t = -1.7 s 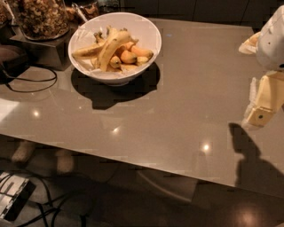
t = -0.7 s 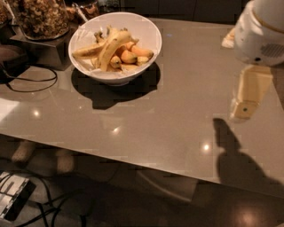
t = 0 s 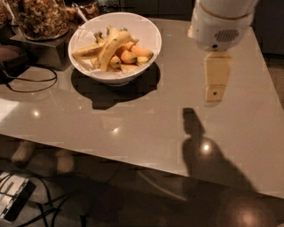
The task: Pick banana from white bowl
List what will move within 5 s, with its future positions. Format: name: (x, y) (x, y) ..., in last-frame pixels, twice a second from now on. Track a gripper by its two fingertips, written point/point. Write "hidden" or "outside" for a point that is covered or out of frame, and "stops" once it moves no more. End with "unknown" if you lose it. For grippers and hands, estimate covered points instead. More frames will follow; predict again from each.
robot gripper: (212, 105)/(190, 35) (210, 97)/(187, 29) (201, 83)/(176, 20) (189, 68)/(162, 12) (177, 61)/(149, 8) (163, 55)/(135, 5) (155, 49)/(130, 5) (149, 46)/(129, 7) (146, 45)/(127, 11) (143, 45)/(125, 14) (138, 43)/(122, 16)

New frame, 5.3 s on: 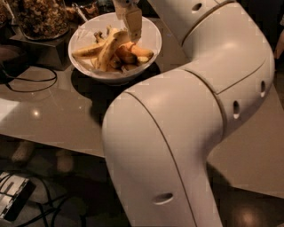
robot gripper: (134, 42)/(120, 17) (134, 42)/(120, 19) (136, 45)/(122, 23) (139, 48)/(124, 27) (141, 51)/(126, 29) (141, 51)/(127, 32) (137, 47)/(129, 35) (134, 44)/(131, 39) (137, 46)/(133, 40) (137, 43)/(134, 38) (142, 39)/(139, 33)

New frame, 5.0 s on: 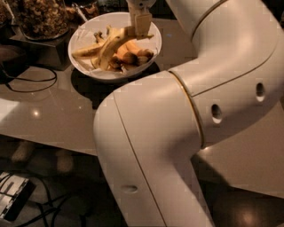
yellow banana: (117, 43) (118, 37) (119, 31) (115, 28) (114, 28) (113, 28) (118, 30) (134, 33) (127, 37) (105, 42) (96, 47)
robot gripper: (142, 39)/(139, 33) (143, 31)/(140, 26) (144, 23)/(141, 19) (141, 19)/(138, 13) (139, 17)/(136, 11) (139, 17)/(135, 10) (137, 15)/(133, 9) (137, 16)/(132, 10) (131, 19)/(127, 13) (114, 22)/(111, 15) (106, 27)/(102, 19)

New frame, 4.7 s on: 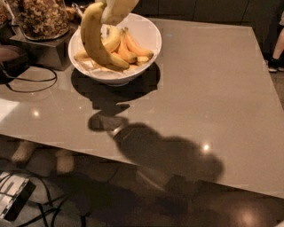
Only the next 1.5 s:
yellow banana: (98, 43) (94, 49) (90, 54) (88, 58)
robot gripper: (109, 23)/(105, 16) (105, 29)/(100, 20) (101, 35)/(96, 25) (99, 39)/(92, 28)

